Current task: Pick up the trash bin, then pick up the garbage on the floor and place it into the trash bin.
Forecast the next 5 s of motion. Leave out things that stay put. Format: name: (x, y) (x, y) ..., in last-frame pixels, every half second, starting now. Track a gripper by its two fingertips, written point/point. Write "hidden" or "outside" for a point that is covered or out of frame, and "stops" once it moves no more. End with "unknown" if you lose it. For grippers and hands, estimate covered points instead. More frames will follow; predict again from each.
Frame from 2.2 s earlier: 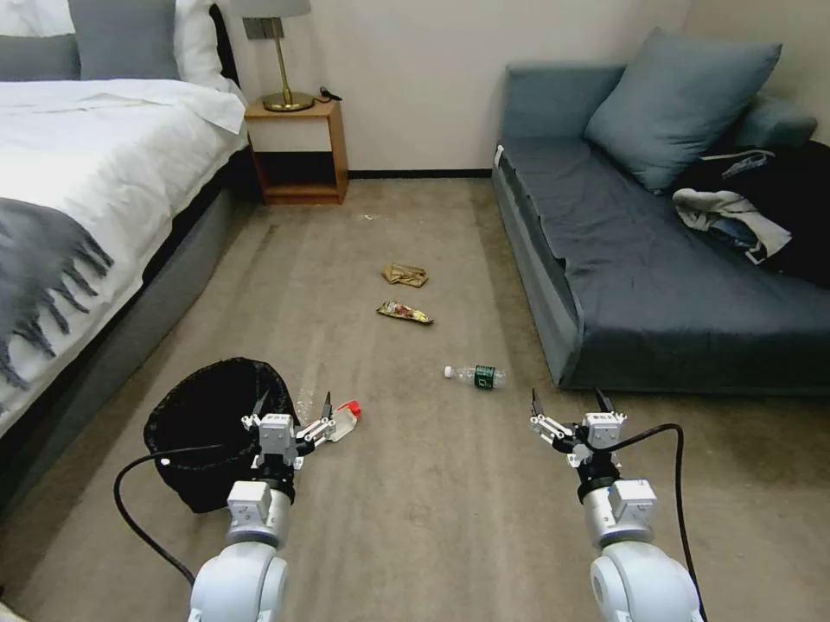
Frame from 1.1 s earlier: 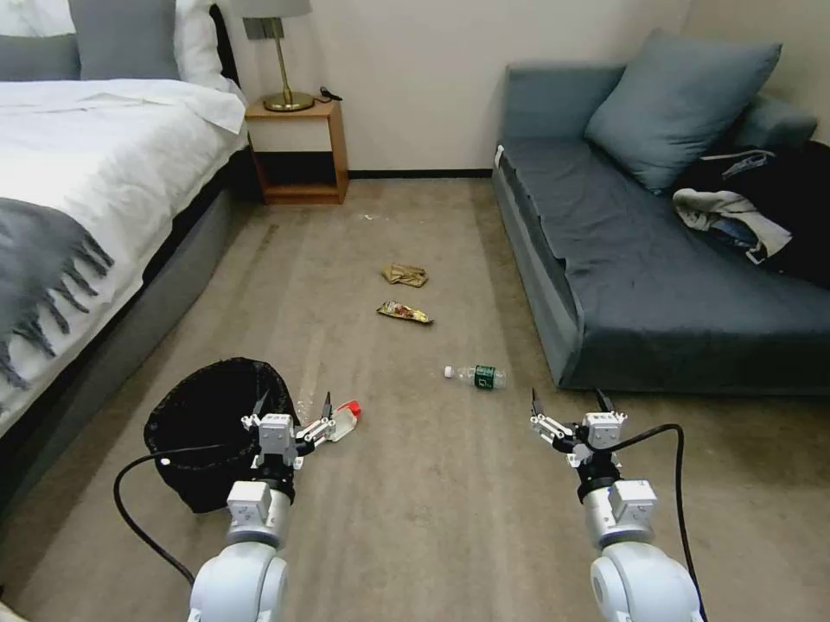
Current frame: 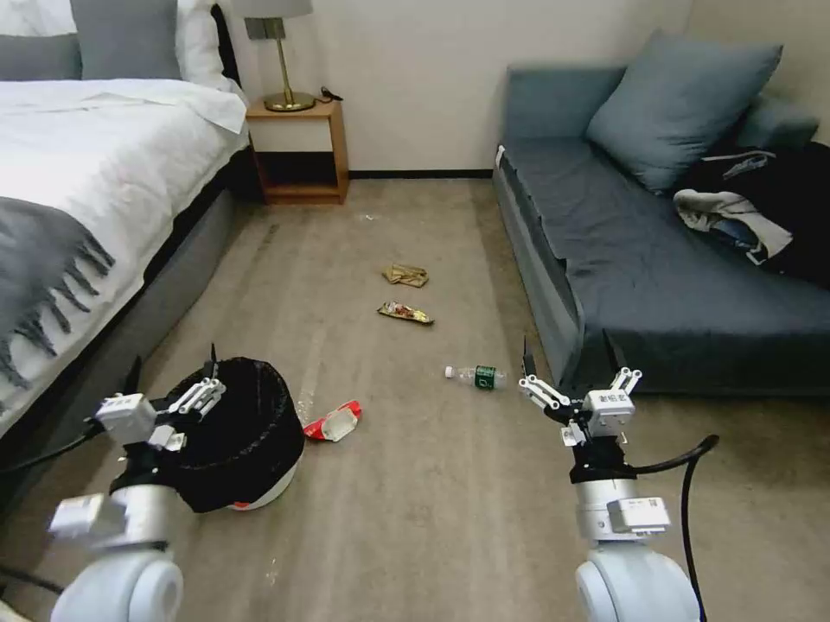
trash bin with black liner: (224, 435) (224, 435) (224, 435) (224, 435) (224, 436) (221, 439) (211, 384) (178, 371) (159, 389) stops
red and white wrapper: (333, 422) (333, 422) (333, 422) (333, 422) (333, 422) (333, 422) (333, 422) (333, 422) (333, 422) (332, 433) (327, 461)
clear plastic bottle with green label: (476, 377) (476, 377) (476, 377) (476, 377) (476, 377) (476, 377) (476, 377) (476, 377) (476, 377) (478, 385) (482, 408)
gold printed snack wrapper: (405, 312) (405, 312) (405, 312) (405, 312) (405, 312) (405, 312) (405, 312) (405, 312) (405, 312) (405, 319) (405, 334)
crumpled brown paper: (405, 275) (405, 275) (405, 275) (405, 275) (405, 275) (405, 275) (405, 275) (405, 275) (405, 275) (406, 279) (406, 293)
robot's left gripper: (137, 359)/(210, 345) (85, 377)/(155, 364) (118, 419)/(177, 405) (137, 439)/(191, 424) (151, 440)/(187, 430) (162, 435)/(170, 433) (143, 360)/(146, 358) (88, 365)/(93, 364) (85, 380)/(89, 378) (85, 374)/(89, 373) (87, 372)/(91, 370)
robot's right gripper: (607, 332)/(529, 338) (596, 339)/(521, 348) (591, 341)/(516, 351) (587, 341)/(513, 353) (587, 340)/(512, 352) (586, 339)/(512, 352) (605, 340)/(530, 345) (588, 338)/(515, 347) (583, 339)/(511, 349) stops

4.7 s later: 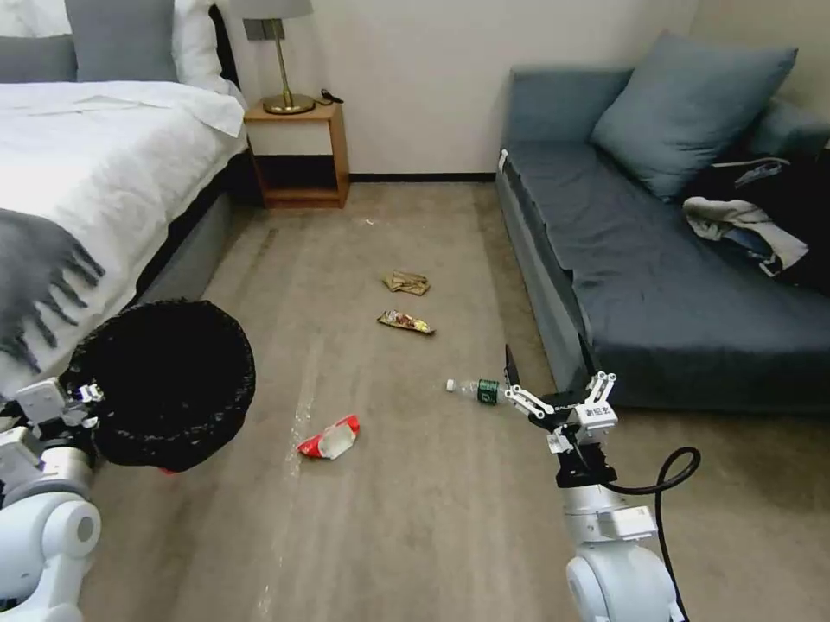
trash bin with black liner: (160, 386) (162, 390) (168, 391) (174, 392) (174, 395) (167, 397) (161, 398) stops
red and white wrapper: (331, 439) (324, 476) (317, 512) (311, 548) (307, 565) (307, 565) (307, 565) (307, 565) (307, 564) (309, 561) (313, 523)
clear plastic bottle with green label: (479, 390) (484, 420) (488, 449) (492, 478) (494, 491) (494, 491) hidden (494, 491) stops
gold printed snack wrapper: (406, 323) (405, 342) (404, 362) (404, 381) (403, 390) stops
crumpled brown paper: (407, 283) (406, 299) (405, 315) (404, 330) (403, 337) stops
robot's left gripper: (85, 372)/(90, 370) (89, 376)/(94, 374) (104, 379)/(109, 377) (104, 380)/(108, 378) (102, 381)/(106, 380) (93, 383)/(98, 382) (89, 387)/(93, 386) stops
robot's right gripper: (580, 338)/(509, 349) (578, 339)/(508, 351) (576, 339)/(505, 351) (569, 338)/(498, 351) (437, 403)/(390, 443) (360, 468)/(344, 526) (354, 491)/(355, 548) (339, 495)/(348, 549) (330, 519)/(337, 565) (331, 541)/(334, 555) (331, 528)/(331, 528)

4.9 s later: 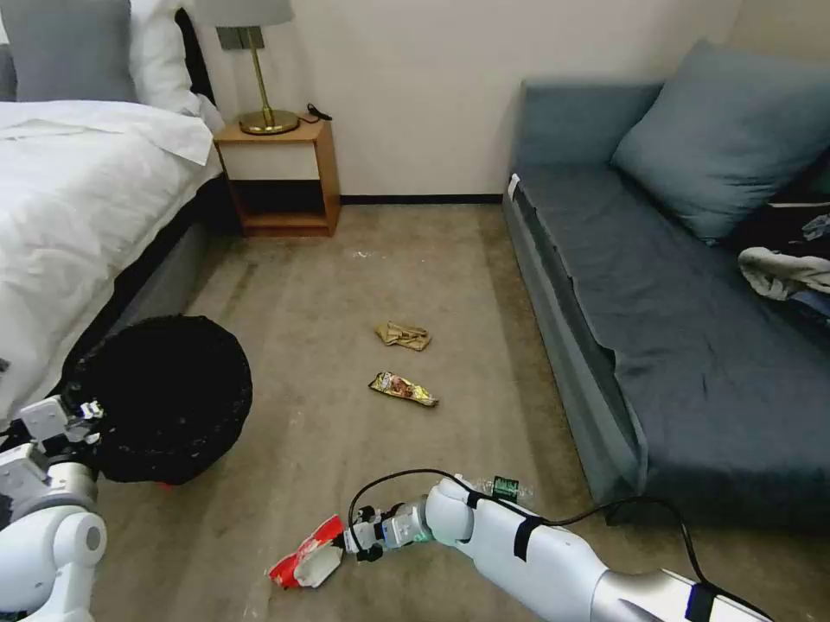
trash bin with black liner: (158, 399) (172, 407) (187, 402) (198, 398) (204, 395) (200, 398) (197, 401) (193, 404) (193, 406) (194, 407) (211, 406)
red and white wrapper: (309, 555) (331, 398) (227, 375) (149, 360) (180, 389) (187, 404) (194, 419) (201, 434) (201, 435) (201, 435) (224, 434)
clear plastic bottle with green label: (494, 491) (494, 491) hidden (494, 491) (494, 491) (494, 491) (494, 491) (494, 491) (493, 491) (484, 480) (365, 361)
robot's left gripper: (85, 390)/(90, 388) (99, 393)/(103, 392) (121, 389)/(125, 388) (129, 382)/(133, 381) (133, 379)/(137, 378) (129, 382)/(133, 381) (119, 388)/(123, 387) (118, 387)/(122, 386) (118, 391)/(122, 389) (119, 390)/(123, 388) (138, 388)/(142, 387)
robot's right gripper: (333, 540)/(333, 540) (359, 398)/(359, 398) (319, 337)/(319, 337) (193, 374)/(192, 375) (219, 382)/(211, 393) (248, 344)/(215, 383) (418, 393)/(386, 439) (520, 478)/(506, 525) (518, 475)/(503, 517) (502, 478)/(495, 496) (374, 362)/(366, 370)

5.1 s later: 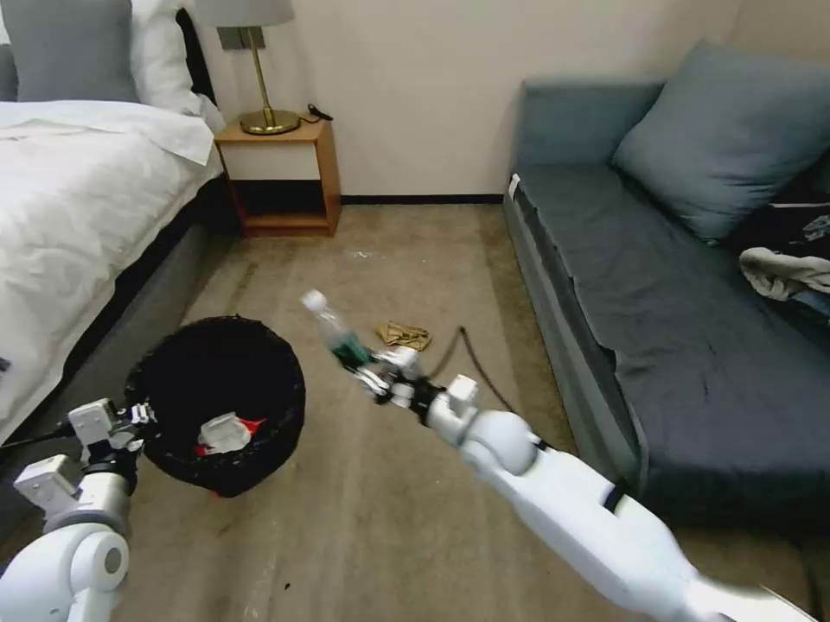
trash bin with black liner: (215, 406) (222, 404) (218, 404) (213, 403) (197, 407) (192, 414) (192, 415) (191, 416) (191, 415) (192, 416) (198, 422)
red and white wrapper: (230, 434) (236, 434) (235, 425) (235, 416) (218, 421) (211, 427) (211, 428) (211, 429) (210, 428) (211, 429) (217, 431)
clear plastic bottle with green label: (337, 334) (207, 362) (207, 398) (207, 435) (192, 444) (185, 450) (185, 452) (185, 452) (184, 451) (185, 452) (191, 455)
gold printed snack wrapper: hidden (403, 390) (403, 390) (403, 390) (403, 390) (403, 396) (403, 428) (403, 469) (402, 505) stops
crumpled brown paper: (403, 337) (403, 337) (403, 337) (403, 337) (403, 337) (403, 342) (402, 365) (403, 396) (401, 424) stops
robot's left gripper: (144, 388)/(148, 387) (151, 388)/(154, 386) (152, 387)/(155, 386) (146, 389)/(150, 388) (122, 395)/(126, 393) (121, 399)/(125, 397) (119, 400)/(122, 399) (118, 400)/(122, 399) (118, 400)/(122, 398) (119, 401)/(122, 399) (126, 404)/(130, 402)
robot's right gripper: (346, 347)/(337, 354) (229, 375)/(220, 386) (241, 372)/(216, 399) (263, 347)/(216, 395) (429, 338)/(380, 371) (466, 364)/(415, 392) (462, 366)/(411, 394) (460, 367)/(410, 395) (447, 371)/(399, 404) (430, 455)/(399, 495) (420, 485)/(392, 527)

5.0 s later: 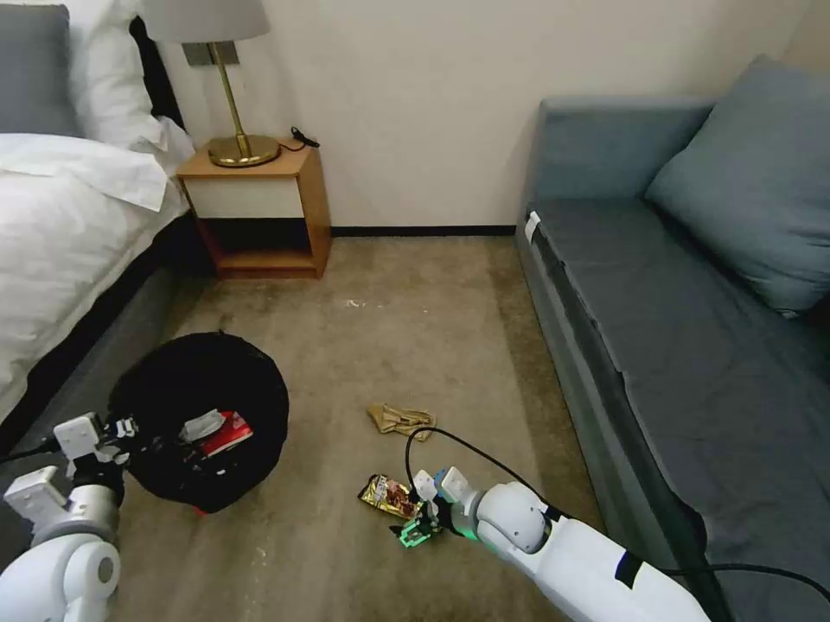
gold printed snack wrapper: (402, 504) (402, 504) (402, 504) (402, 504) (402, 504) (402, 504) (402, 504) (404, 497) (403, 467) (373, 382) (268, 310)
robot's right gripper: (420, 485)/(392, 527) (419, 489)/(392, 527) (423, 491)/(405, 519) (420, 512)/(417, 518) (426, 513)/(426, 514) (408, 515)/(402, 526) (422, 501)/(408, 529) (421, 509)/(420, 512) (418, 488)/(418, 488) (395, 398)/(395, 398) (277, 343)/(277, 343)

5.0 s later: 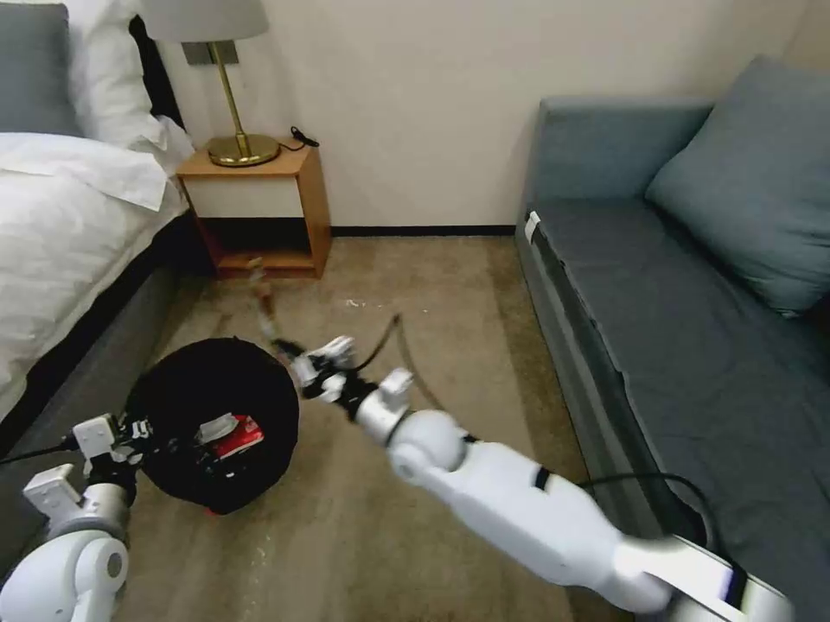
gold printed snack wrapper: (268, 310) (217, 325) (223, 413) (220, 417) stops
crumpled brown paper: hidden (402, 422) (402, 422) (402, 422) (402, 422) (402, 422) (403, 438) (402, 449) (400, 471) (400, 510) (399, 523)
robot's right gripper: (277, 343)/(277, 343) (227, 365)/(227, 365) (235, 395)/(220, 408) (333, 337)/(292, 366) (497, 336)/(441, 353) (514, 366)/(457, 379) (509, 362)/(453, 377) (507, 363)/(452, 378) (506, 362)/(452, 377) (504, 361)/(450, 376) (467, 392)/(423, 419)

